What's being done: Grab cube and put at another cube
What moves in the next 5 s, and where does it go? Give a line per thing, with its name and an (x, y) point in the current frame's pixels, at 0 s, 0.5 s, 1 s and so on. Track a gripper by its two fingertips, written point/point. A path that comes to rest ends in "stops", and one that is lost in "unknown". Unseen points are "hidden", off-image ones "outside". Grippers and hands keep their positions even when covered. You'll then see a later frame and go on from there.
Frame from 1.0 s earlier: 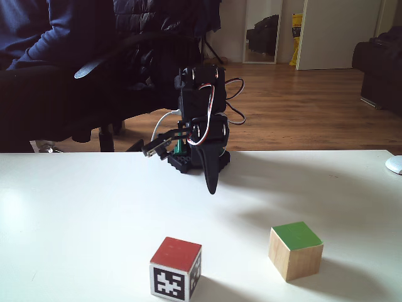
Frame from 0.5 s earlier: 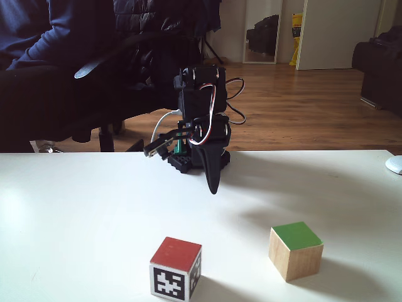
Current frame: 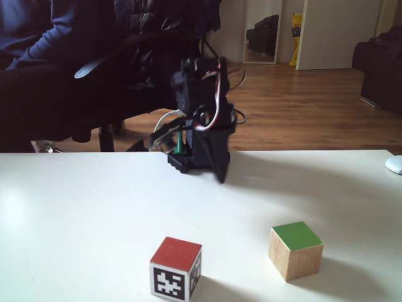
wooden cube with green top: (296, 250) (296, 250) (296, 250) (296, 250) (296, 250) (296, 250) (275, 237) (248, 222) (208, 207) (170, 202) (174, 205)
gripper: (221, 184)/(221, 184) (251, 172)/(251, 172) (277, 165)/(277, 165) (278, 182)/(293, 184) (274, 214)/(296, 232) (287, 231)/(312, 254) (288, 251)/(312, 279) (290, 247)/(304, 264) (217, 211)/(215, 223) (179, 206)/(169, 218) (183, 210)/(175, 222)

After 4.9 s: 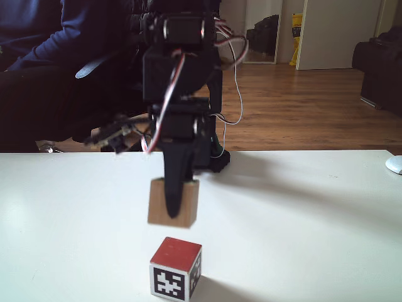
wooden cube with green top: (173, 202) (176, 218) (177, 224) (179, 230) stops
gripper: (182, 206)/(174, 217) (185, 219)/(176, 233) (187, 228)/(179, 245) (188, 231)/(176, 259) (196, 223)/(184, 255) (218, 170)/(212, 186) (240, 164)/(245, 158) (223, 189)/(223, 189) (212, 197)/(212, 197) (204, 196)/(204, 196) (204, 196)/(204, 196)

